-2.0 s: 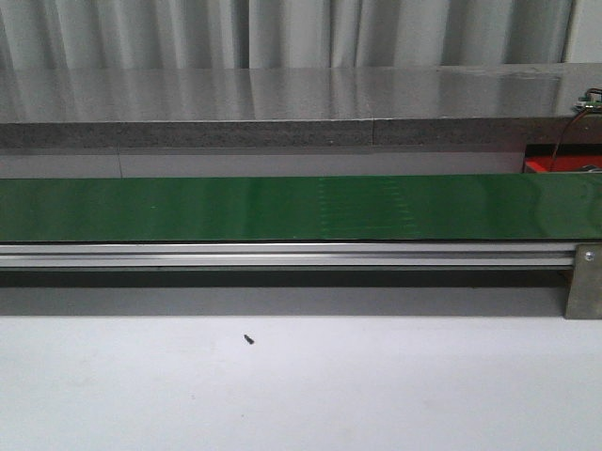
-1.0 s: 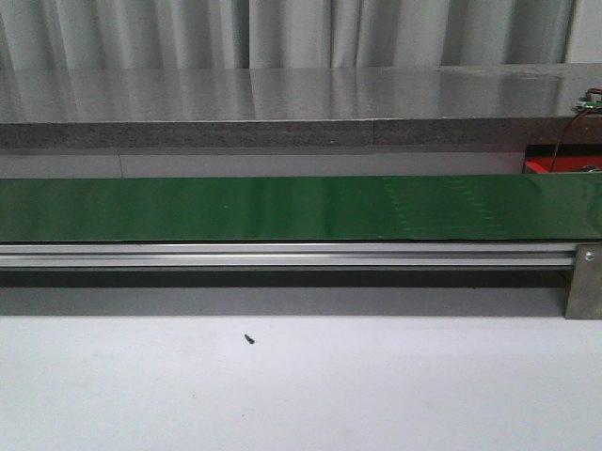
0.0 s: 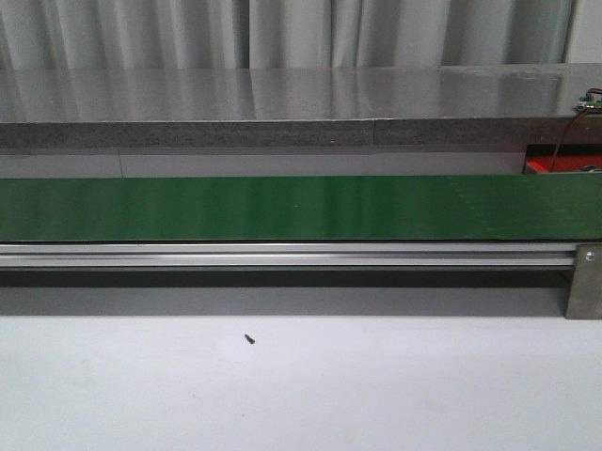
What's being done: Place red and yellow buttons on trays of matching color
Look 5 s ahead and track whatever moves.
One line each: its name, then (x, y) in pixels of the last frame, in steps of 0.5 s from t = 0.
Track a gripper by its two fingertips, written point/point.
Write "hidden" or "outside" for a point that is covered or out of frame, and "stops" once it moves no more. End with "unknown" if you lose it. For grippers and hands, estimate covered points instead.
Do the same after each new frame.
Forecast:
yellow push button: hidden hidden hidden hidden hidden hidden hidden (34, 176) (71, 175) (110, 175) (151, 175)

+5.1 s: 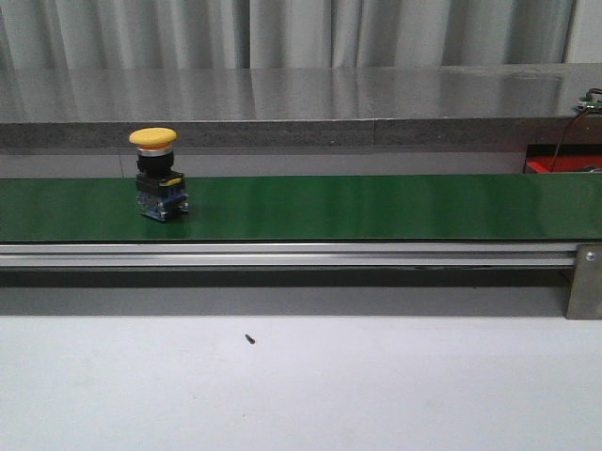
yellow push button: (159, 175) (198, 174) (237, 174) (277, 174) (318, 174) (357, 174) (395, 173) (435, 173) (475, 172) (516, 172) (555, 169)
yellow push button: hidden hidden hidden hidden hidden (26, 173) (59, 172) (95, 172) (132, 171) (170, 171) (208, 171)
robot's right gripper: outside outside outside outside outside outside outside outside outside (539, 121)/outside (519, 175)/(559, 172)

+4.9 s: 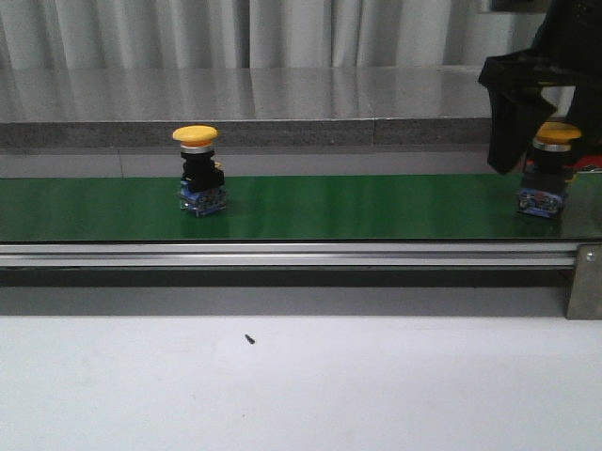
yellow push button: (549, 170) (578, 165) hidden hidden hidden hidden hidden hidden hidden hidden hidden
yellow push button: (200, 171) (237, 171) (273, 171) (312, 170) (351, 170) (391, 170) (430, 169) (469, 168) (501, 169) hidden hidden
robot's right gripper: (510, 165)/(565, 161) (549, 161)/(586, 159) outside outside outside outside outside (513, 138)/(555, 132) (483, 164)/(511, 161) (600, 108)/outside outside

